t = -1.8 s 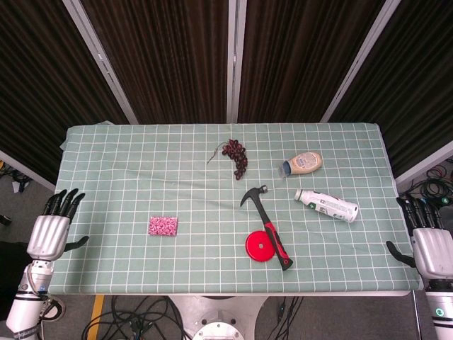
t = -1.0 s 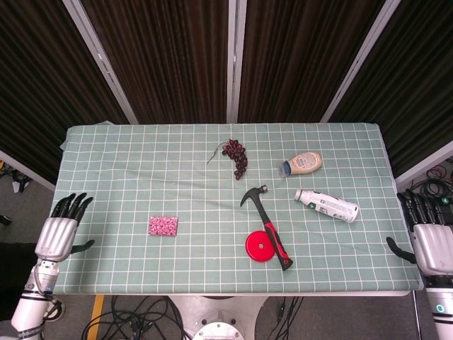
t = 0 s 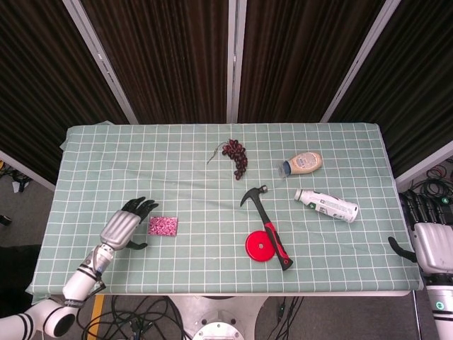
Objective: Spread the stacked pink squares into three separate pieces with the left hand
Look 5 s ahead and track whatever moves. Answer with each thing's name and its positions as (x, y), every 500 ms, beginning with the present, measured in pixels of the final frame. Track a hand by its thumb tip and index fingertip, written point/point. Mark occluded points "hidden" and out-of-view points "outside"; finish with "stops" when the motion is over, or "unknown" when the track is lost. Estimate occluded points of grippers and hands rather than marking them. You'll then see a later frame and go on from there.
pink patterned square: (163, 226) (163, 226) (163, 226) (163, 226) (163, 226) (163, 226) (163, 226) (162, 223) (150, 211) (139, 208) (138, 206)
left robot hand: (147, 244)/(159, 205) (156, 243)/(168, 205) (163, 242)/(175, 205) (164, 240)/(176, 205) (164, 238)/(175, 205) (164, 237)/(175, 205) (165, 236)/(175, 205) (163, 234)/(173, 202) (152, 222)/(160, 189) (141, 218)/(147, 186) (138, 218)/(143, 185)

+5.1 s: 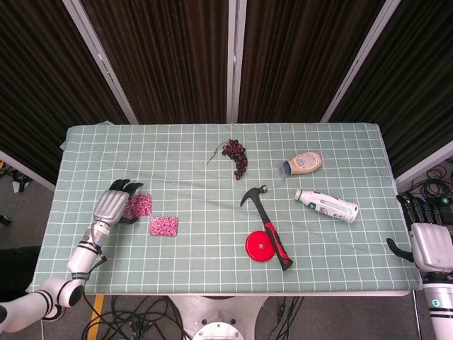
pink patterned square: (163, 226) (163, 226) (163, 226) (163, 226) (164, 226) (164, 226) (164, 225) (167, 221) (177, 211) (184, 203) (186, 201)
left robot hand: (138, 218)/(143, 184) (149, 225)/(156, 189) (161, 242)/(172, 207) (161, 239)/(170, 205) (162, 238)/(170, 204) (163, 236)/(171, 206) (163, 235)/(170, 208) (166, 231)/(173, 205) (177, 222)/(184, 195) (184, 212)/(190, 188) (182, 214)/(190, 181)
right robot hand: (387, 239)/(397, 195) (387, 239)/(397, 195) (389, 239)/(399, 195) (390, 239)/(401, 196) (390, 239)/(401, 196) (391, 239)/(401, 196) (391, 239)/(401, 196) (390, 239)/(401, 195) (391, 239)/(403, 195) (396, 239)/(408, 195) (395, 239)/(407, 195)

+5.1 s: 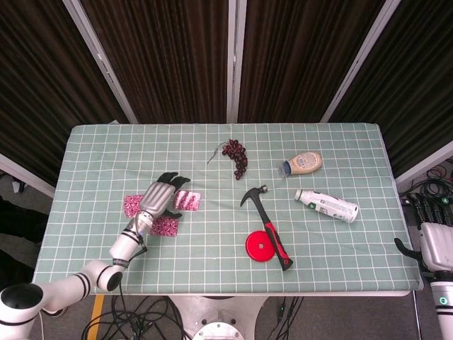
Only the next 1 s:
left robot hand: (182, 215)/(190, 180) (134, 230)/(144, 193) (84, 239)/(84, 198)
right robot hand: (395, 239)/(407, 195) (384, 241)/(393, 198) (381, 244)/(388, 200)

